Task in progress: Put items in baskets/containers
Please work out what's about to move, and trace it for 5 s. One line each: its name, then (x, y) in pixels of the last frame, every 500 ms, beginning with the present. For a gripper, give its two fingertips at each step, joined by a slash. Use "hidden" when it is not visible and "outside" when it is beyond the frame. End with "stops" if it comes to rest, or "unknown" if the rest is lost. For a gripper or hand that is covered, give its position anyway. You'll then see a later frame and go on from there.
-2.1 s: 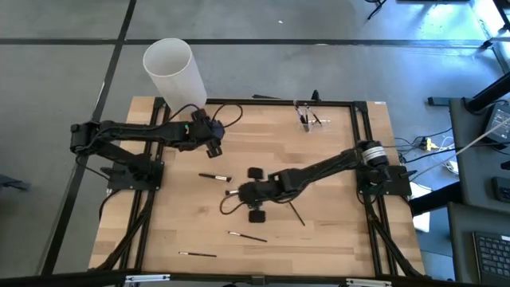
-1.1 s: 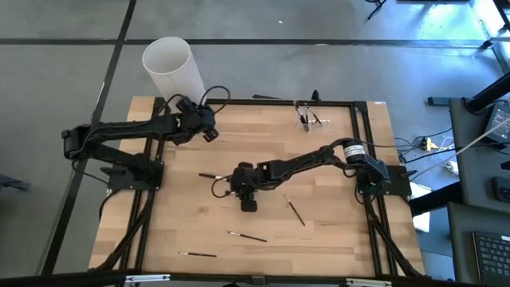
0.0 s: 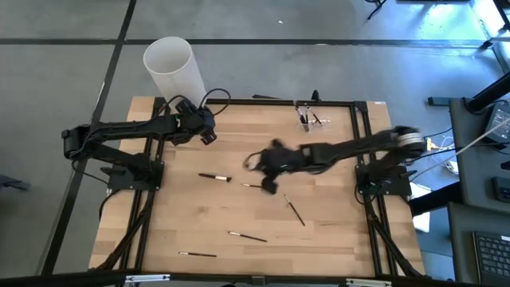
pink-tipped makeup brush: (261, 163) (319, 125) (337, 110) (339, 106) (335, 107) (332, 110) (329, 113) stops
robot's left gripper: (200, 110)/(208, 119) (209, 109)/(217, 118) (211, 109)/(219, 119) (217, 107)/(225, 116) (221, 102)/(229, 112) (223, 101)/(230, 112) (222, 102)/(229, 113) (220, 119)/(226, 129) (216, 154)/(218, 165) (218, 167)/(218, 179) (215, 173)/(215, 182)
robot's right gripper: (255, 168)/(256, 165) (316, 115)/(319, 114) (334, 104)/(337, 103) (337, 100)/(340, 99) (332, 102)/(335, 101) (328, 104)/(331, 102) (317, 103)/(319, 102) (302, 121)/(302, 119) (283, 147)/(282, 145) stops

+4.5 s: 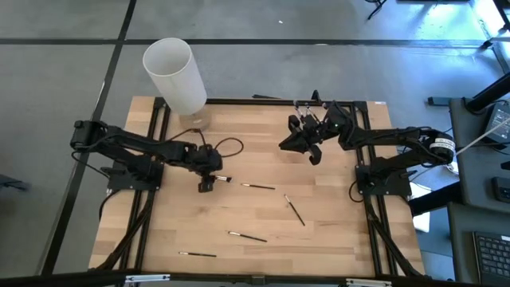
wide black makeup brush: (215, 177) (218, 173) (221, 169) (223, 167) (226, 168) (227, 168) (227, 168) (227, 167) (229, 165) (241, 155) (255, 144)
robot's left gripper: (218, 167)/(218, 179) (215, 173)/(215, 182) (217, 175)/(218, 176) (239, 155)/(240, 157) (232, 156)/(232, 157) (225, 154)/(228, 159) (227, 159)/(229, 165) (226, 164)/(227, 169) (227, 163)/(228, 165) (233, 154)/(234, 156) (255, 144)/(256, 146)
robot's right gripper: (281, 147)/(279, 145) (281, 147)/(279, 145) (281, 147)/(279, 145) (274, 132)/(274, 130) (272, 144)/(272, 142) (269, 152)/(269, 150) (269, 153)/(269, 151) (269, 153)/(269, 151) (269, 155)/(269, 152) (275, 156)/(275, 154) (274, 155)/(274, 149)

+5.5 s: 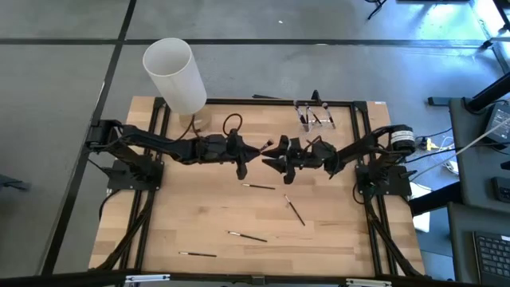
wide black makeup brush: (260, 151) (260, 151) (260, 152) (261, 155) (262, 156) (263, 157) (280, 146) (301, 131) (312, 117) (320, 105) hidden
robot's left gripper: (260, 151)/(260, 153) (260, 152)/(260, 154) (258, 152)/(259, 154) (260, 155)/(260, 158) (262, 155)/(262, 158) (262, 158)/(262, 161) (261, 159)/(262, 163) (248, 150)/(250, 158) stops
robot's right gripper: (262, 159)/(262, 152) (259, 157)/(259, 152) (260, 156)/(261, 150) (261, 155)/(262, 148) (261, 156)/(262, 151) (261, 155)/(262, 152) (261, 156)/(262, 153) (286, 134)/(287, 132) (322, 108)/(325, 106) (328, 106)/(330, 105) (325, 108)/(331, 105)

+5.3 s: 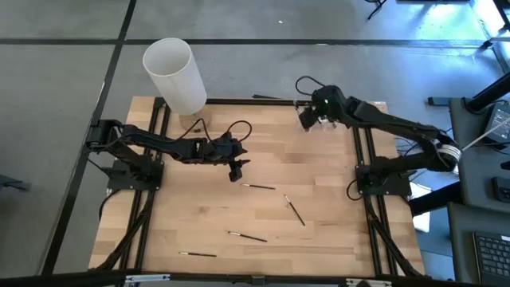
thin black makeup brush: (258, 187) (258, 187) (258, 187) (258, 187) (258, 187) (258, 187) (258, 187) (258, 187) (258, 187) (259, 194) (260, 213)
robot's left gripper: (248, 152)/(250, 160) (242, 158)/(245, 166) (243, 160)/(244, 168) (244, 156)/(246, 164) (241, 168)/(242, 174) (231, 162)/(233, 167) (225, 158)/(226, 162) (217, 153)/(219, 157) (214, 153)/(216, 157) stops
robot's right gripper: (304, 108)/(312, 103) (279, 142)/(283, 135) (265, 160)/(269, 153) (251, 181)/(252, 173) (255, 185)/(256, 181) (259, 179)/(261, 175) (244, 187)/(245, 182) (246, 187)/(247, 182) (250, 188)/(251, 184) (251, 183)/(251, 182) (266, 163)/(267, 162)

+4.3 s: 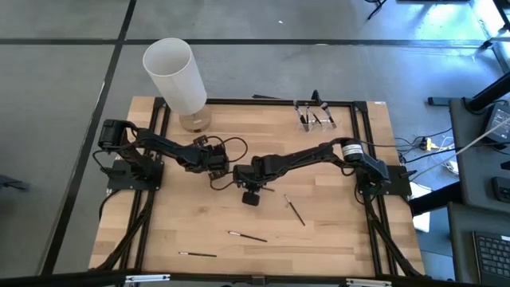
thin black makeup brush: (258, 187) (259, 205) (261, 224) (261, 237) stops
thin black makeup brush: (295, 210) (295, 210) (295, 210) (295, 210) (295, 210) (297, 210) (299, 209) (301, 207) (303, 206) (314, 114) hidden
robot's right gripper: (251, 185)/(251, 185) (259, 174)/(259, 174) (271, 177)/(272, 177) (280, 208)/(281, 204) (275, 217)/(277, 212) (287, 201)/(290, 196) (294, 206)/(296, 202) (294, 206)/(295, 205) (291, 185)/(292, 184) (309, 100)/(310, 99) (310, 103)/(311, 102)

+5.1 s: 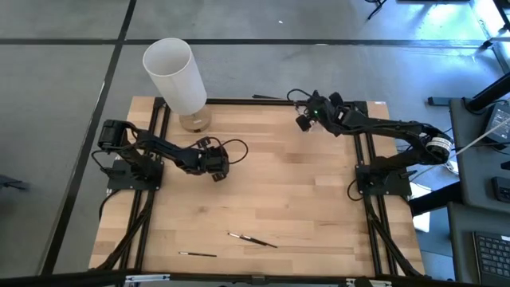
robot's right gripper: (311, 104)/(312, 104) (308, 106)/(313, 103) (315, 132)/(316, 132) (311, 126)/(311, 126) (314, 109)/(314, 109) (300, 117)/(300, 116) (279, 158)/(279, 157) (251, 194)/(251, 194) (244, 211)/(245, 208) (248, 218)/(250, 212) (247, 231)/(247, 225)

